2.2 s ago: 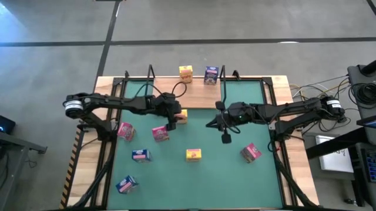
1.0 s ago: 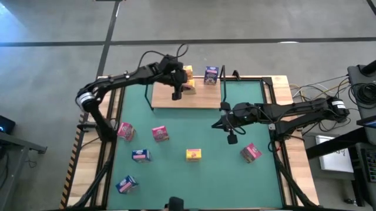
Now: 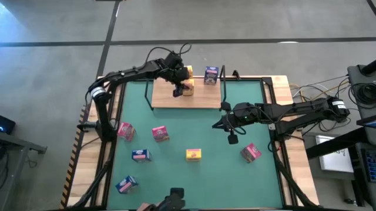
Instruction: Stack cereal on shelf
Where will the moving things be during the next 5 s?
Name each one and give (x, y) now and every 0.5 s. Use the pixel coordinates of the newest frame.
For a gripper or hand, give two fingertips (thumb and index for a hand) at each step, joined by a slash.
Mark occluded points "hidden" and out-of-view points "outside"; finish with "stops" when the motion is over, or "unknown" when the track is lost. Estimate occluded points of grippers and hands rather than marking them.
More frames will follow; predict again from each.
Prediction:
pink cereal box: (251, 153) (251, 153) (251, 153) (251, 153) (251, 153) (251, 153) (251, 153) (251, 153) (251, 153) (250, 153) (241, 149)
robot's left gripper: (189, 83)/(189, 88) (189, 83)/(189, 88) (187, 81)/(188, 89) (182, 77)/(184, 86) (186, 100)/(186, 109) (178, 114)/(179, 125) (176, 120)/(176, 131) stops
robot's right gripper: (212, 127)/(212, 127) (212, 127)/(212, 127) (212, 127)/(212, 127) (212, 125)/(212, 125) (215, 121)/(215, 121) (217, 135)/(217, 135) (232, 146)/(232, 146) (251, 146)/(252, 145) (249, 155)/(257, 148) (247, 158)/(253, 151) (245, 156)/(248, 152)

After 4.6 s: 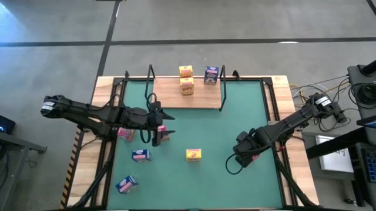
pink cereal box: (250, 152) (239, 148) (212, 131) (184, 106) (175, 99) (172, 97) stops
robot's left gripper: (175, 120)/(176, 131) (174, 121)/(174, 132) (172, 114)/(172, 126) (165, 106)/(167, 117) (154, 102)/(157, 113) (153, 102)/(155, 113) (153, 102)/(156, 113) (154, 102)/(156, 113) (157, 104)/(159, 114) (162, 106)/(164, 117) (168, 103)/(171, 114)
robot's right gripper: (247, 158)/(252, 152) (242, 155)/(245, 151) (219, 134)/(221, 129) (192, 109)/(193, 104) (178, 90)/(179, 85) (173, 96)/(174, 92) (172, 99)/(173, 92) (170, 97)/(171, 89) (177, 95)/(178, 87) (186, 114)/(186, 107) (198, 118)/(198, 111)

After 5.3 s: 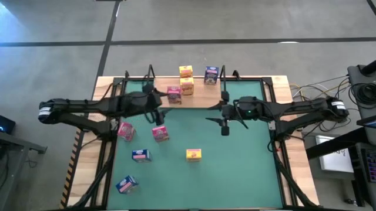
pink cereal box: (175, 95) (175, 95) (175, 96) (175, 96) (175, 95) (174, 95) (172, 93) (168, 84) (168, 80) (168, 76) (168, 76)
robot's left gripper: (170, 95)/(174, 107) (177, 88)/(177, 100) (177, 86)/(177, 97) (176, 86)/(177, 96) (176, 87)/(177, 96) (175, 88)/(176, 96) (172, 88)/(173, 94) (166, 77)/(167, 83) (169, 73)/(170, 78) (168, 69)/(169, 74) (169, 70)/(169, 75)

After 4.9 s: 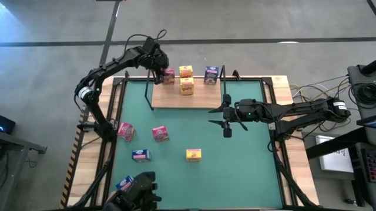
robot's left gripper: (169, 70)/(169, 75) (168, 69)/(169, 75) (166, 66)/(167, 72) (175, 78)/(176, 86) (170, 110)/(171, 119) (161, 123)/(163, 132) (160, 124)/(162, 134) (158, 126)/(161, 136) (159, 127)/(160, 135) (159, 128)/(160, 135) (162, 124)/(163, 131)

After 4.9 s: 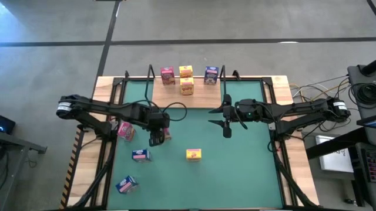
pink cereal box: (163, 134) (166, 109) (167, 89) stops
robot's left gripper: (161, 127)/(162, 133) (164, 104)/(163, 111) (164, 85)/(163, 91) (165, 84)/(164, 90) stops

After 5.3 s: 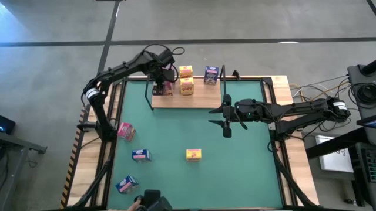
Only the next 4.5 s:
human hand: (140, 200)/(126, 209) (142, 197)/(128, 207) (145, 191)/(128, 199) (143, 192)/(127, 200) (141, 192)/(124, 200) (140, 196)/(123, 203) outside outside outside outside
robot's left gripper: (164, 81)/(163, 89) (170, 69)/(170, 78) (172, 65)/(172, 70) (170, 69)/(171, 73) (166, 70)/(166, 74) (165, 69)/(166, 72) (173, 78)/(174, 81) (180, 94)/(180, 97) (171, 113)/(171, 116) (170, 129)/(170, 133)
robot's right gripper: (208, 120)/(208, 113) (208, 120)/(208, 113) (208, 121)/(209, 114) (208, 121)/(209, 114) (208, 121)/(209, 114) (208, 121)/(209, 114) (208, 121)/(209, 114) (208, 120)/(209, 114) (208, 121)/(208, 115) (208, 133)/(208, 127)

